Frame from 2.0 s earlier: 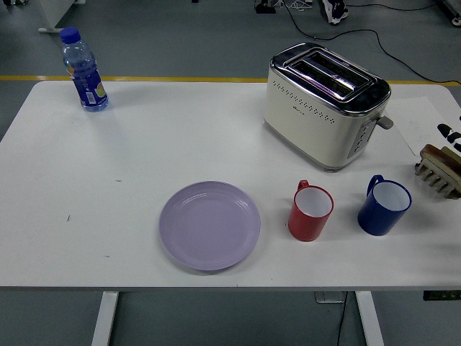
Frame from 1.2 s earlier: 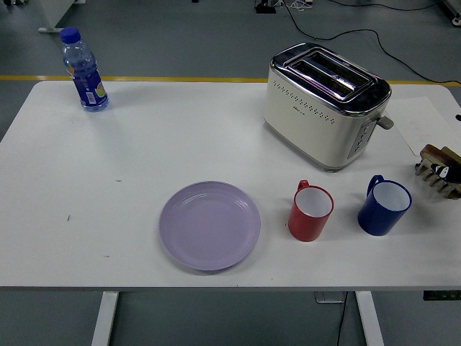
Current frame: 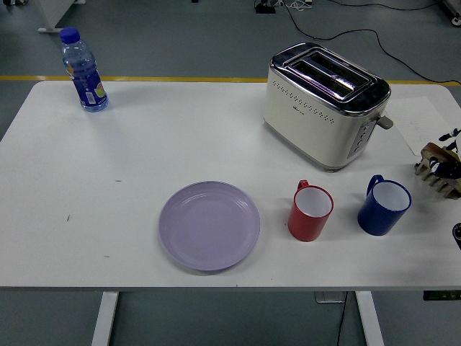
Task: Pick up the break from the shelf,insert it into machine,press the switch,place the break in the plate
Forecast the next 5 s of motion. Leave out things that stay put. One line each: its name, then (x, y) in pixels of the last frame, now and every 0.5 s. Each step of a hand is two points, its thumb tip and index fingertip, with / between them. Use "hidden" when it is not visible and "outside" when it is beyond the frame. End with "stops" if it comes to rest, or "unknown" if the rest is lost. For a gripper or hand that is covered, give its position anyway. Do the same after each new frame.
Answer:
slice of bread: (442, 168) (443, 167) (444, 164) (449, 152) (460, 101) (460, 45) (440, 1) (380, 3) (342, 20) (332, 38) (335, 52)
five-fingered robot hand: (432, 159)/(441, 139) (434, 160)/(441, 146) (442, 154)/(447, 143) (457, 137)/(460, 127) outside outside outside (393, 0)/(398, 0) (353, 0)/(358, 0) (337, 14)/(344, 5) (338, 30)/(342, 16)

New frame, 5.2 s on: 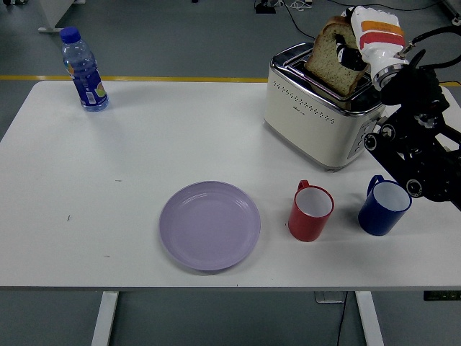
slice of bread: (336, 57) (330, 66) (322, 78) (325, 79) (325, 79) (325, 79) (325, 79) (325, 79) (324, 80) (322, 85) (321, 92)
gray toaster lever: hidden hidden hidden (385, 123) (385, 123) (385, 123) (385, 123) (385, 123) (384, 125) (381, 130) (376, 139)
five-fingered robot hand: (338, 37)/(341, 20) (330, 49)/(334, 26) (324, 64)/(329, 24) (348, 45)/(363, 2) (416, 42)/(421, 9) (430, 84)/(422, 71) (409, 118)/(399, 111) (403, 127)/(393, 121) (398, 128)/(387, 124) (394, 134)/(383, 130) (390, 143)/(379, 139)

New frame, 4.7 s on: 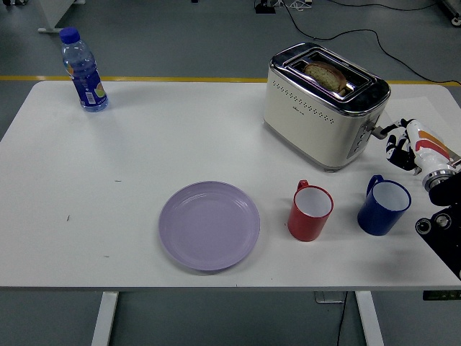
slice of bread: (321, 87) (321, 94) (321, 91) (324, 73) (321, 74) stops
gray toaster lever: (379, 133) (375, 141) (377, 140) (385, 123) (385, 123) (385, 123) (385, 123) (385, 123) (385, 123) hidden hidden
five-fingered robot hand: (393, 136)/(382, 133) (389, 146)/(378, 141) (393, 148)/(382, 144) (408, 141)/(400, 137) (424, 117)/(422, 102) (421, 88)/(433, 64) (385, 62)/(417, 28) (346, 52)/(376, 13) (321, 51)/(346, 14) (310, 59)/(331, 24) (308, 65)/(327, 32)

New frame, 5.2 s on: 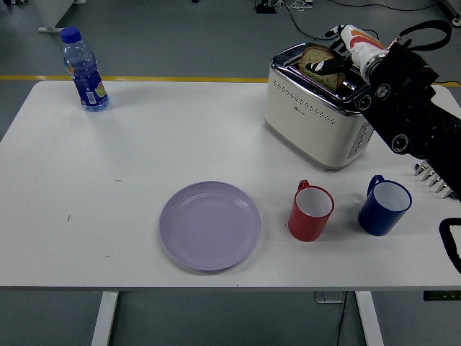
slice of bread: (320, 74) (320, 74) (320, 74) (321, 73) (318, 72) (326, 52) (350, 16) (345, 0) (306, 21) (242, 123) (217, 190)
five-fingered robot hand: (308, 66)/(326, 35) (303, 74)/(319, 45) (314, 70)/(322, 45) (325, 62)/(330, 45) (317, 61)/(321, 44) (325, 34)/(329, 18) (354, 8)/(360, 2) (355, 0)/(363, 0) (322, 16)/(330, 12) (248, 96)/(257, 76) (220, 165)/(229, 147)

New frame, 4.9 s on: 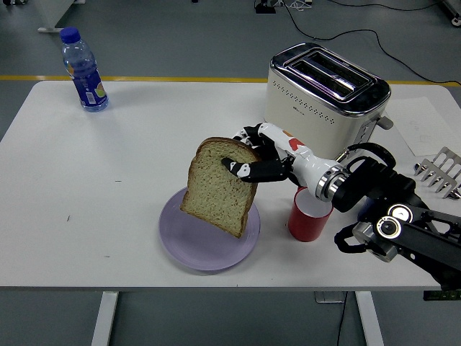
slice of bread: (222, 186) (196, 204) (197, 209) (198, 223) (194, 229) (198, 231) stops
purple plate: (210, 226) (210, 226) (210, 226) (207, 227) (199, 238) stops
five-fingered robot hand: (224, 161)/(233, 143) (202, 180)/(213, 163) (205, 186)/(216, 172) (204, 200)/(212, 185) (200, 207)/(206, 187) (197, 198)/(199, 174) (198, 141)/(195, 104) (290, 45)/(296, 28) outside outside outside

